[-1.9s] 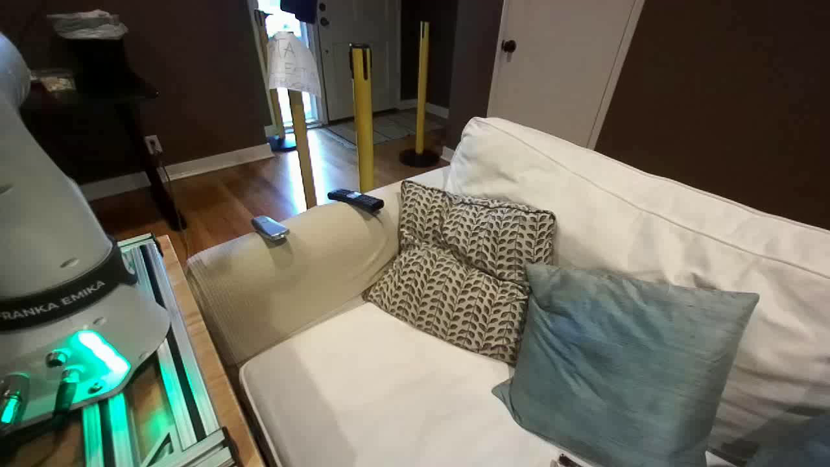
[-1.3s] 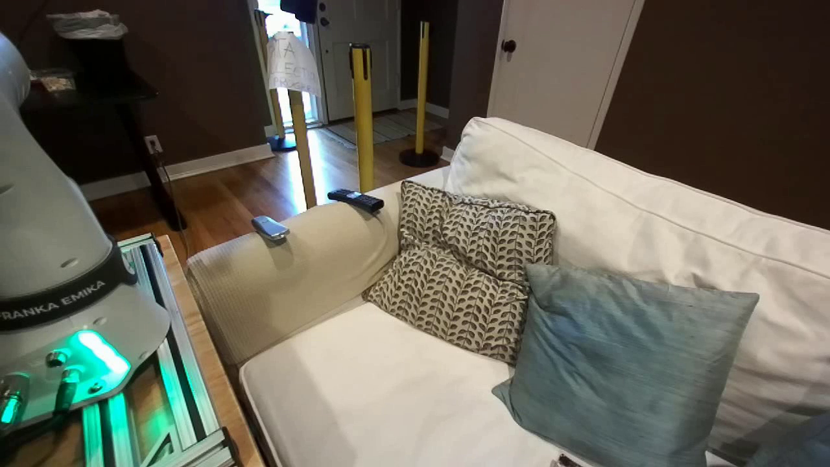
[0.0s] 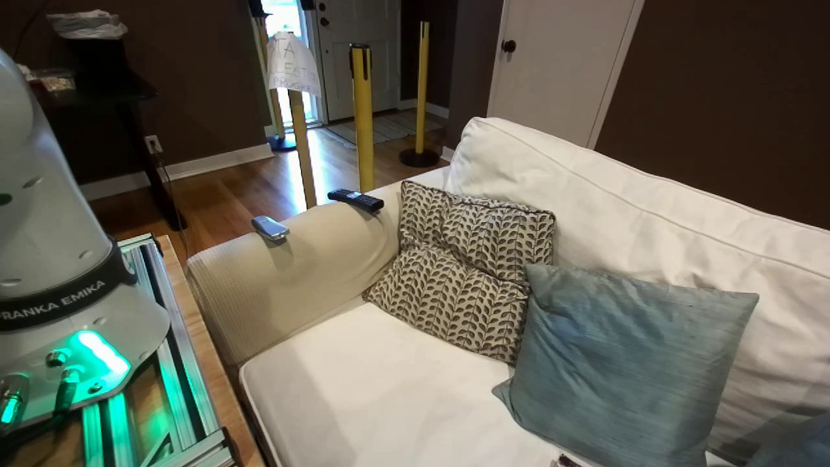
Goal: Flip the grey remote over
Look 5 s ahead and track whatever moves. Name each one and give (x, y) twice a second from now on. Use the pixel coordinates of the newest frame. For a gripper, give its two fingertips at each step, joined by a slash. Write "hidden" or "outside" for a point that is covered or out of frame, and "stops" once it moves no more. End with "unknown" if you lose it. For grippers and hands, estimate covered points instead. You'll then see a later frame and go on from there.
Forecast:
gripper: (309, 9)/(263, 17) (308, 10)/(261, 17) (300, 13)/(251, 22) (289, 35)/(241, 48) (280, 56)/(233, 70) (281, 55)/(233, 69) (276, 65)/(228, 79) (260, 76)/(215, 92) (249, 90)/(206, 106) (249, 88)/(206, 104) (247, 103)/(204, 118)

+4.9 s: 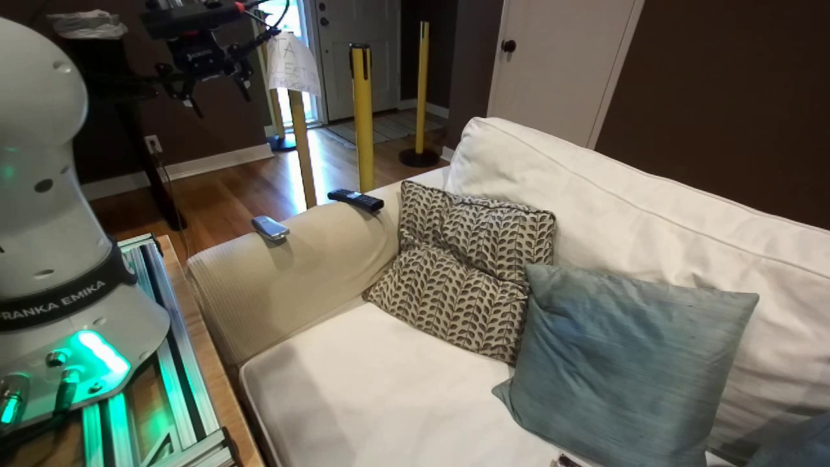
gripper: (247, 100)/(205, 115) (245, 115)/(202, 129) (245, 118)/(202, 131) (246, 139)/(200, 149) (244, 150)/(198, 159) (247, 155)/(202, 163) (271, 173)/(229, 182) (278, 203)/(239, 213) (289, 217)/(251, 228) (292, 215)/(257, 227) (297, 221)/(263, 233)

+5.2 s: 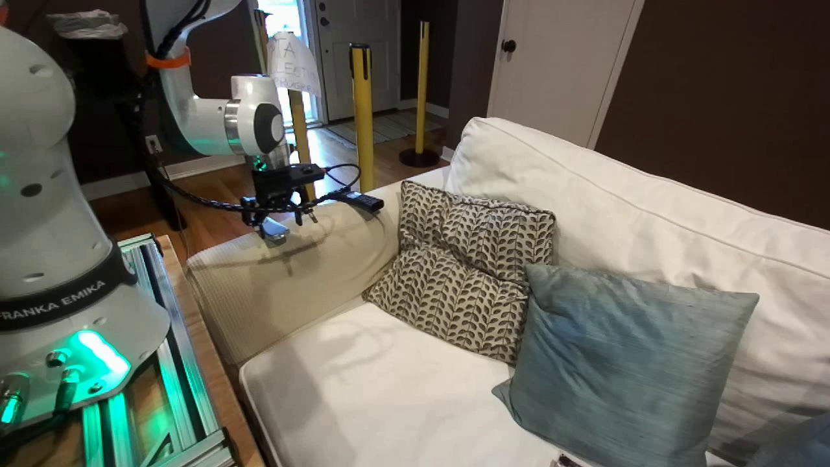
grey remote: (270, 228) (273, 230) (271, 226) (268, 221) (268, 216) (278, 208) (288, 209) (296, 209) (303, 210) stops
gripper: (297, 223)/(264, 235) (296, 230)/(270, 240) (292, 234)/(274, 242) (287, 238)/(265, 242) (293, 209)/(268, 210) (301, 202)/(277, 204) (309, 205)/(285, 208) (317, 201)/(295, 204) (323, 201)/(302, 205) (324, 197)/(303, 201) (322, 194)/(302, 198)

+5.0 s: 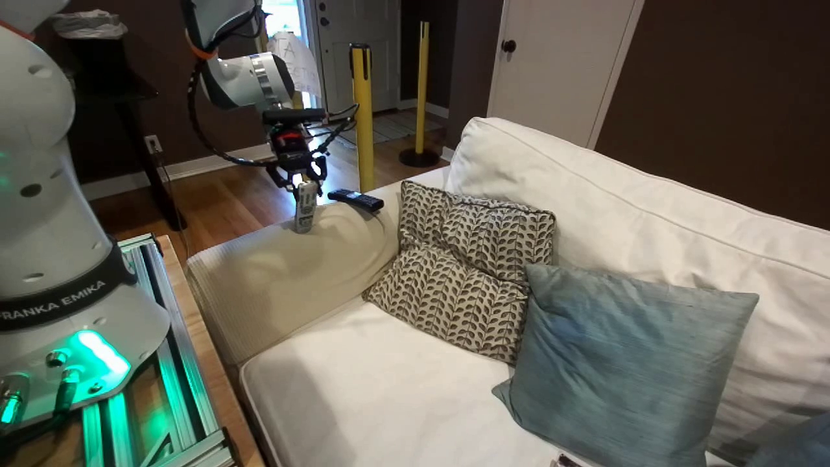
gripper: (322, 194)/(302, 198) (320, 190)/(300, 194) (315, 186)/(295, 190) (310, 185)/(291, 190) (310, 214)/(293, 219) (317, 213)/(292, 219) (321, 207)/(290, 214) (320, 197)/(290, 205) (316, 177)/(283, 186) (305, 158)/(269, 167) (298, 144)/(259, 154)

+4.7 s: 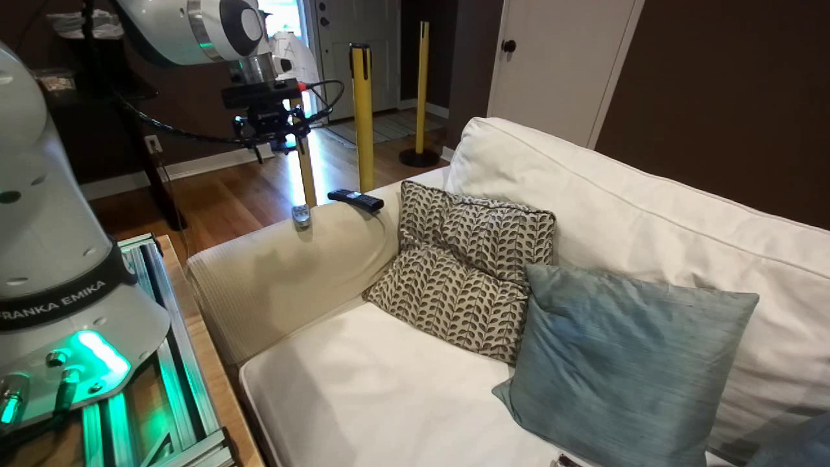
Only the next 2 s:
gripper: (302, 152)/(264, 161) (297, 136)/(258, 146) (294, 127)/(255, 139) stops

